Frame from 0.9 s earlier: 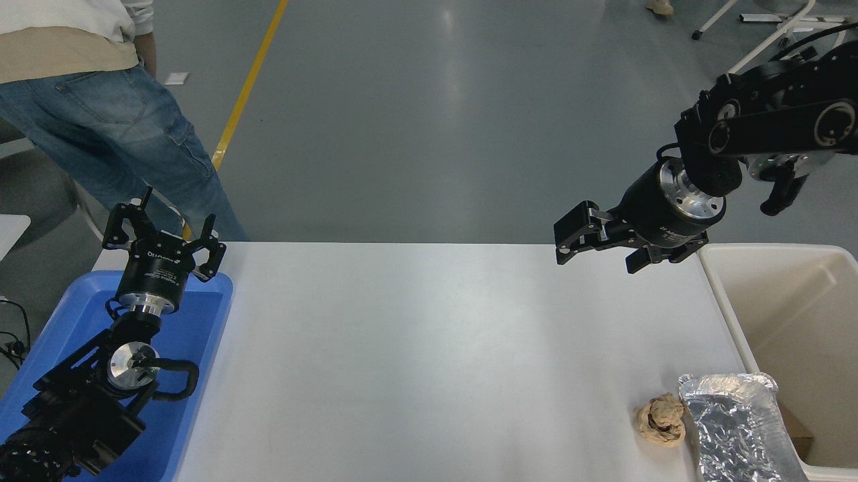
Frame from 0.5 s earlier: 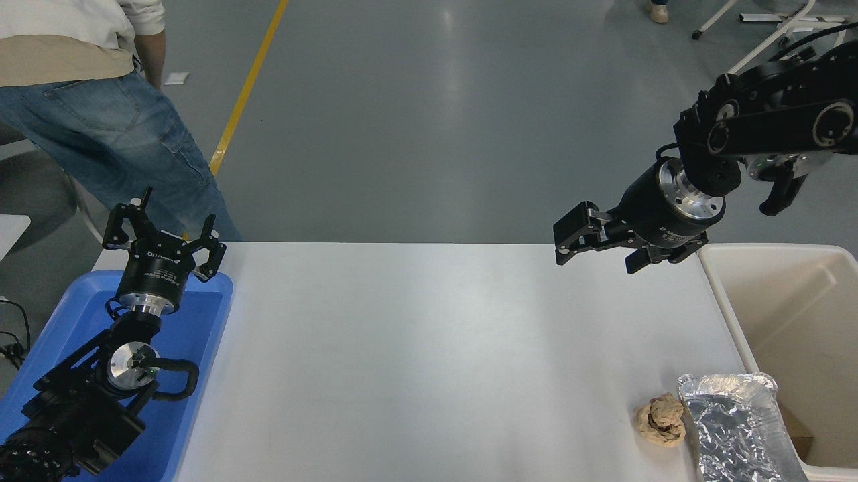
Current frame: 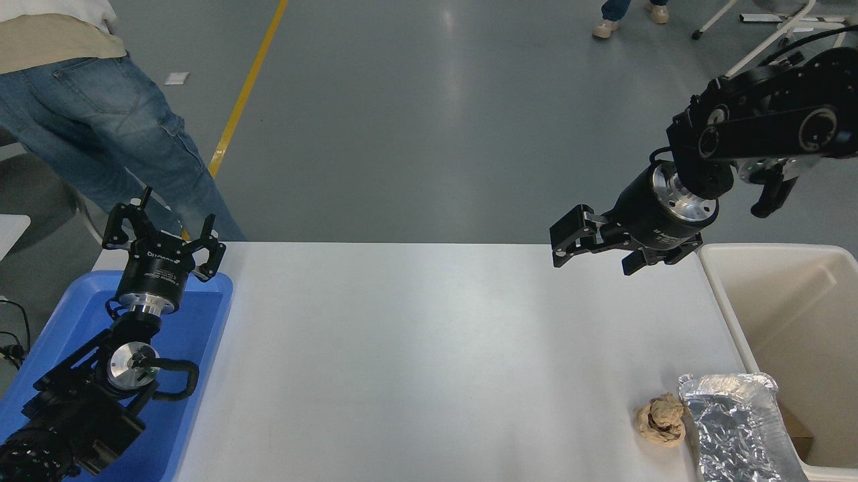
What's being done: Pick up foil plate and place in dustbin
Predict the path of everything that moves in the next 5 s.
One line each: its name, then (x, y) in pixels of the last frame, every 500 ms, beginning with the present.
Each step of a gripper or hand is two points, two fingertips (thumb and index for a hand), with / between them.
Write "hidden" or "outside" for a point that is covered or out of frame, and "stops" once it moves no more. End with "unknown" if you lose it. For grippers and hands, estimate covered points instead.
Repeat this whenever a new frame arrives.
aluminium foil tray: (740, 435) (740, 435) (740, 435) (740, 435) (740, 435) (740, 435) (740, 435) (740, 435) (737, 434) (724, 425) (741, 380)
white paper cup: hidden hidden hidden hidden hidden hidden (663, 133) (675, 64) (750, 63) hidden hidden
left hand of person in white top: outside outside outside outside (220, 117)/(223, 123) (304, 130)/(299, 141) (242, 129)/(241, 144) (121, 73)/(121, 85) outside outside outside
right hand of person in white top: outside outside outside outside outside outside (327, 29)/(336, 37) (318, 21)/(325, 30) (293, 50)/(302, 61) outside outside
left hand of person in black top: outside outside outside outside (598, 241)/(607, 254) outside (670, 120)/(658, 117) (677, 44)/(661, 45) (745, 43)/(724, 50) outside outside
right hand of person in black top: outside outside outside (818, 13)/(826, 19) outside outside (774, 97)/(774, 108) (800, 65)/(800, 76) (807, 61)/(808, 73) (817, 77)/(817, 88) outside
robot's right gripper: (565, 262)/(629, 269) (573, 251)/(636, 260) (601, 237)/(664, 252) (700, 265)/(766, 285) (785, 376)/outside (776, 422)/(846, 428) (768, 443)/(835, 452) (774, 452)/(803, 456) (777, 459)/(777, 459) (762, 449)/(762, 449) (798, 382)/(798, 382)

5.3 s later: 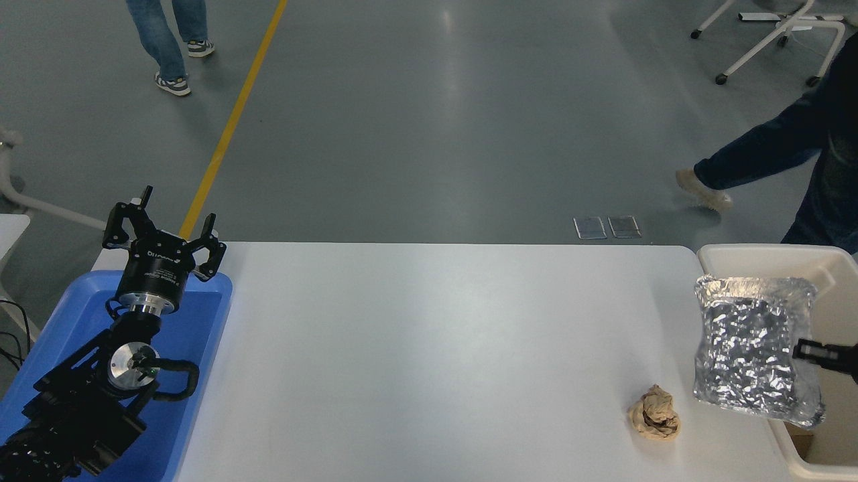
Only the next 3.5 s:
aluminium foil tray: (756, 348) (724, 246) (704, 173) (786, 149) (843, 193) (849, 276) (809, 361) (776, 406)
robot's right gripper: (798, 347)/(798, 347) (763, 248)/(763, 248) (746, 171)/(746, 171) (839, 159)/(839, 159) outside outside outside (814, 207)/(857, 246)

